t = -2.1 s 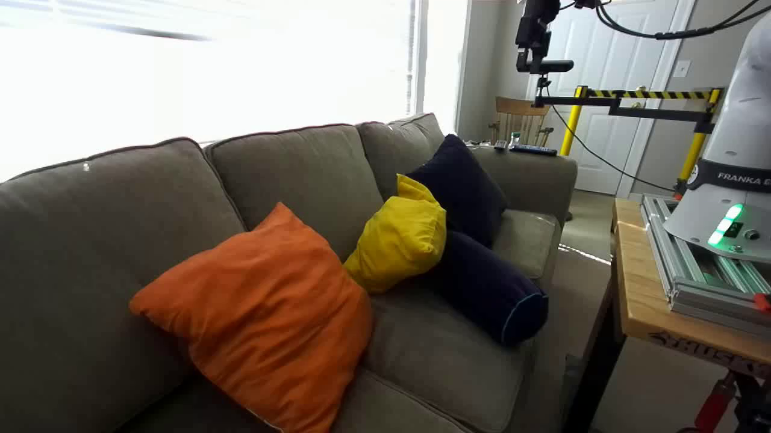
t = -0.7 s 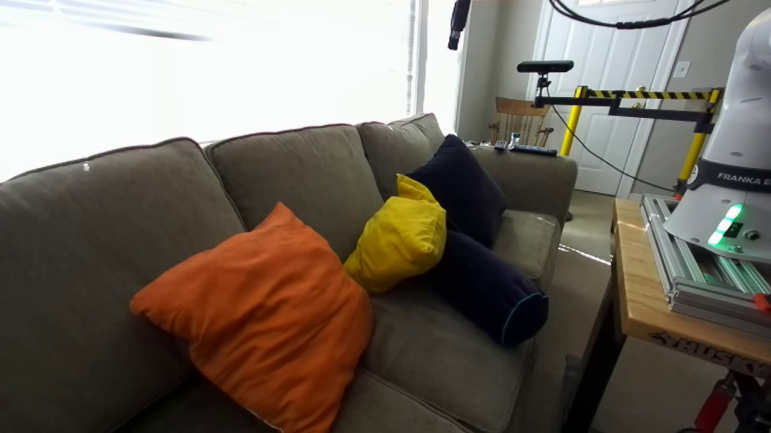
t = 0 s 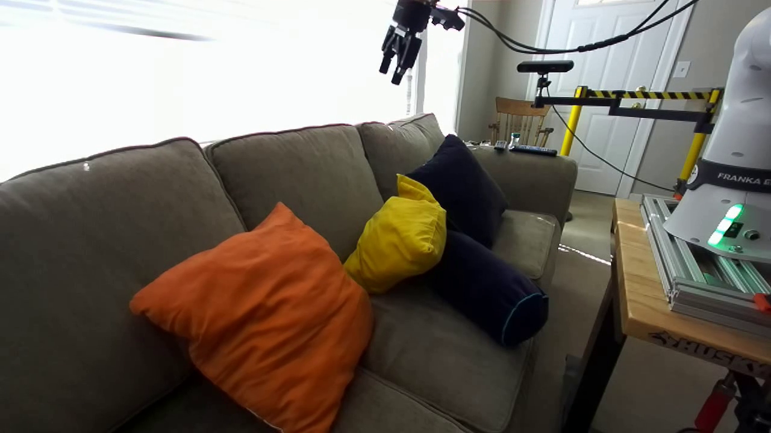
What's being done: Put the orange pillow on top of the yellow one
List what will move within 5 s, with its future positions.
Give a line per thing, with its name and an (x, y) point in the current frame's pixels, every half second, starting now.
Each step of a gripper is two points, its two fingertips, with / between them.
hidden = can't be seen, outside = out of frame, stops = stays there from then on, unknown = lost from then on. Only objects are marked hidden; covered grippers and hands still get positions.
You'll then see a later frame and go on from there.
gripper: (383, 73)/(394, 84) (359, 92)/(381, 102) (359, 93)/(381, 103) (356, 98)/(380, 109) (327, 117)/(354, 128) (296, 140)/(326, 151) (290, 171)/(324, 177) (292, 199)/(327, 203) (296, 218)/(331, 221) (297, 220)/(332, 223) (283, 214)/(317, 222)

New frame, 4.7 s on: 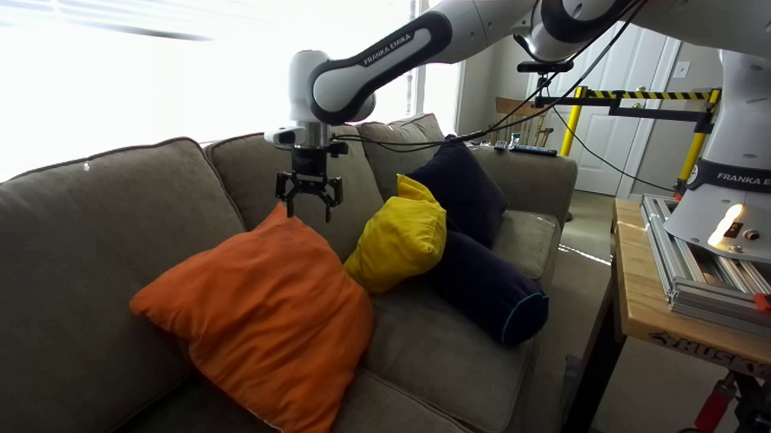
orange pillow: (267, 314) (267, 314) (268, 315) (269, 317) (269, 317) (266, 316) (263, 315) (264, 303) (259, 260) (251, 222) (254, 192)
gripper: (294, 216)/(328, 221) (275, 217)/(310, 227) (270, 226)/(304, 237) (276, 234)/(298, 241) (283, 237)/(288, 239) (270, 217)/(273, 218) (269, 215)/(273, 216) (266, 208)/(270, 209) (246, 155)/(250, 157) (242, 120)/(245, 122) (257, 75)/(260, 78)

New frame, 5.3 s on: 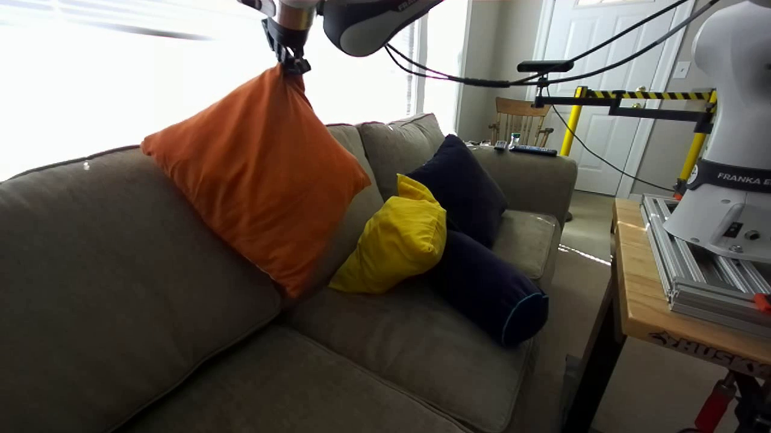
orange pillow: (260, 173) (299, 187) (303, 189) (304, 190) (310, 184) (332, 168) (353, 151) (369, 144) (378, 144) (383, 145) (392, 146)
gripper: (283, 68)/(285, 72) (320, 84)/(322, 87) (319, 86)/(321, 89) (321, 92)/(322, 96) (334, 89)/(334, 93) (357, 78)/(356, 81) (375, 66)/(373, 69) (392, 58)/(390, 60) (403, 60)/(401, 62) (408, 64)/(406, 66) (417, 65)/(415, 67)

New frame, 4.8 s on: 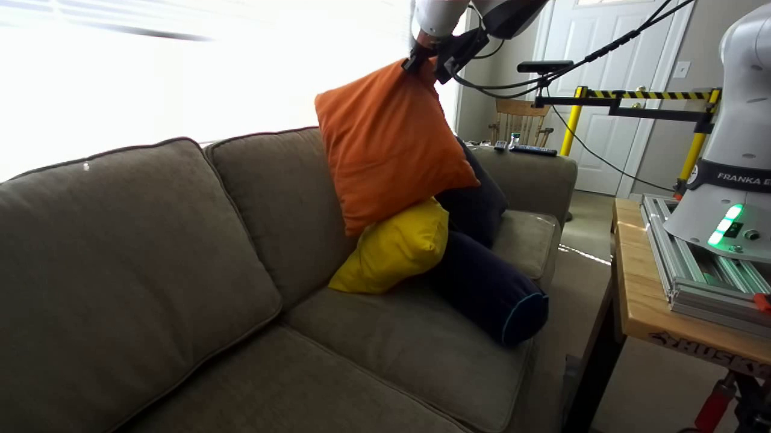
orange pillow: (392, 146) (393, 146) (394, 155) (398, 178) stops
gripper: (417, 65)/(414, 67) (417, 65)/(414, 67) (418, 65)/(412, 71) (421, 62)/(409, 74) (421, 62)/(409, 74) (421, 58)/(402, 75) (417, 64)/(391, 75) (435, 87)/(410, 96) (443, 97)/(420, 102) (445, 98)/(425, 102) (461, 92)/(441, 98)

